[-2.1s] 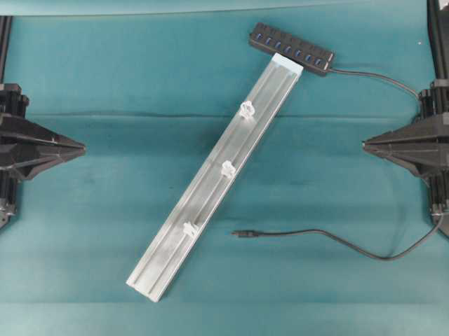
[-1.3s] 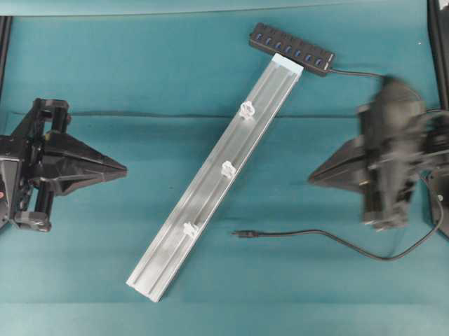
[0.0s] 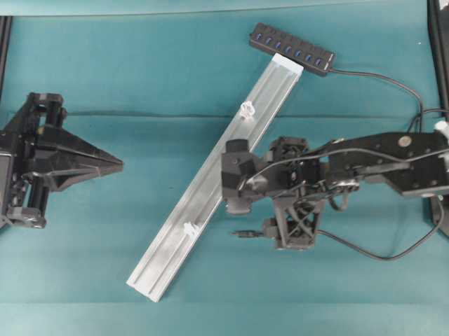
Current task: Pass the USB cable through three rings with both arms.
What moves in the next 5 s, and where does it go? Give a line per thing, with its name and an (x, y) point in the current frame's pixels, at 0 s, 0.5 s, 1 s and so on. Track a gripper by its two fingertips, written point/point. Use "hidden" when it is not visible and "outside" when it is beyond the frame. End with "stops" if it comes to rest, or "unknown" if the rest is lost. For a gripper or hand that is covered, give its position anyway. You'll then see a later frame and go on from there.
black USB cable: (354, 245) (354, 245) (354, 245) (354, 245) (354, 245) (354, 245) (355, 244) (365, 228) (379, 177) (384, 137) (376, 125)
robot's left gripper: (115, 163)/(115, 163) (116, 163)/(116, 163) (114, 162)/(114, 162) (114, 162)/(114, 162) (113, 162)/(113, 162) (113, 162)/(113, 162) (113, 164)/(113, 164) (113, 164)/(113, 164) (112, 164)/(112, 164) (104, 161)/(104, 161) (101, 157)/(101, 157)
robot's right gripper: (263, 231)/(262, 186) (256, 240)/(255, 198) (266, 254)/(263, 213) (267, 254)/(263, 214) (265, 248)/(263, 221) (266, 241)/(266, 235) (268, 240)/(268, 233) (277, 211)/(276, 204) (301, 146)/(300, 139) (325, 78)/(324, 70) (317, 68)/(313, 61)

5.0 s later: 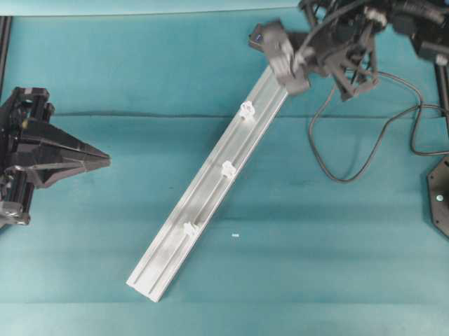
black USB cable: (375, 125) (376, 119) (375, 114) (372, 114) (371, 115) (370, 117) stops
robot's left gripper: (101, 157)/(101, 157) (102, 157)/(102, 157) (103, 157)/(103, 157) (108, 159)/(108, 159) (109, 157)/(109, 157) (117, 156)/(117, 156) (135, 136)/(135, 138) (160, 110)/(169, 152) (193, 94)/(210, 127) (218, 96)/(235, 128) (224, 100)/(240, 131)
robot's right gripper: (316, 68)/(313, 62) (311, 62)/(307, 56) (292, 72)/(289, 67) (279, 81)/(275, 76) (270, 91)/(266, 86) (261, 101)/(256, 97) (256, 110)/(252, 105) (255, 108)/(251, 103) (253, 109)/(250, 104) stops

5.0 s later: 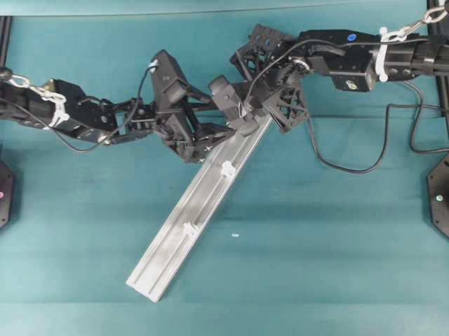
robot's left gripper: (223, 100)/(240, 131) (238, 99)/(252, 126) (242, 116)/(248, 128) (244, 120)/(246, 124) (246, 119)/(247, 123) (240, 107)/(256, 138) (244, 117)/(248, 124) (242, 119)/(244, 123) (239, 122)/(241, 126) (231, 135)/(233, 139) (228, 136)/(229, 140)
robot's right gripper: (251, 108)/(247, 103) (251, 108)/(248, 103) (251, 108)/(248, 103) (254, 110)/(251, 105) (255, 110)/(251, 105) (255, 110)/(251, 105) (255, 111)/(252, 106) (254, 111)/(251, 106) (262, 129)/(246, 93) (260, 124)/(248, 87) (245, 137)/(234, 108)

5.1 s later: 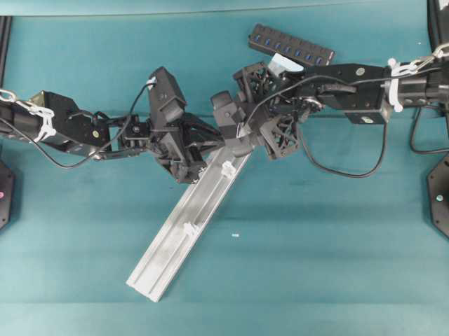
black USB cable: (365, 124) (365, 124) (365, 124) (363, 124) (362, 124) (359, 124) (354, 124) stops
robot's left gripper: (228, 137)/(229, 141) (228, 137)/(229, 141) (219, 127)/(231, 158) (180, 124)/(190, 158) (147, 122)/(156, 157) (146, 122)/(155, 157) (144, 132)/(152, 165) (168, 146)/(176, 175) (207, 154)/(218, 182) (223, 157)/(234, 178) (224, 173)/(225, 175)
robot's right gripper: (245, 135)/(236, 111) (243, 124)/(240, 118) (247, 123)/(244, 117) (254, 134)/(251, 129) (260, 138)/(255, 134) (250, 151)/(245, 147) (235, 163)/(231, 158) stops

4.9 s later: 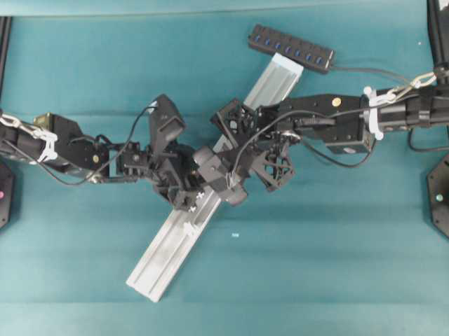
black USB cable: (354, 124) (354, 124) (353, 124) (353, 124) (352, 124) (347, 124) (340, 125) (337, 125) stops
robot's left gripper: (224, 172)/(225, 174) (224, 172)/(225, 174) (219, 170)/(221, 173) (218, 173)/(219, 175) (216, 183)/(218, 185) (215, 193)/(216, 196) (196, 195)/(197, 197) stops
robot's right gripper: (235, 163)/(231, 158) (233, 163)/(229, 158) (244, 174)/(222, 147) (247, 174)/(223, 143) (245, 167)/(226, 133) (240, 171)/(222, 135) (230, 191)/(212, 155) (227, 205)/(208, 170) (222, 202)/(204, 168) (212, 189)/(207, 180) (209, 183)/(206, 178)

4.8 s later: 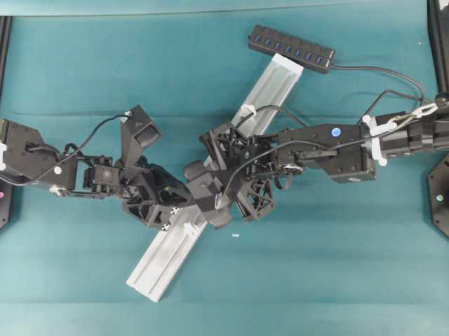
black USB cable: (337, 125) (336, 126) (333, 127) (324, 131) (317, 133) (310, 129) (308, 126) stops
robot's left gripper: (196, 195)/(198, 197) (188, 187)/(200, 206) (163, 183)/(173, 213) (124, 176)/(128, 207) (120, 174)/(123, 206) (120, 174)/(123, 206) (125, 199)/(132, 229) (165, 213)/(175, 243) (167, 218)/(179, 248) (179, 222)/(190, 250) (182, 241)/(183, 245)
robot's right gripper: (210, 185)/(207, 179) (209, 182)/(206, 176) (218, 181)/(214, 176) (220, 195)/(215, 191) (212, 202)/(208, 198) (202, 219)/(197, 215) (199, 224)/(195, 220) (196, 223)/(192, 218) stops

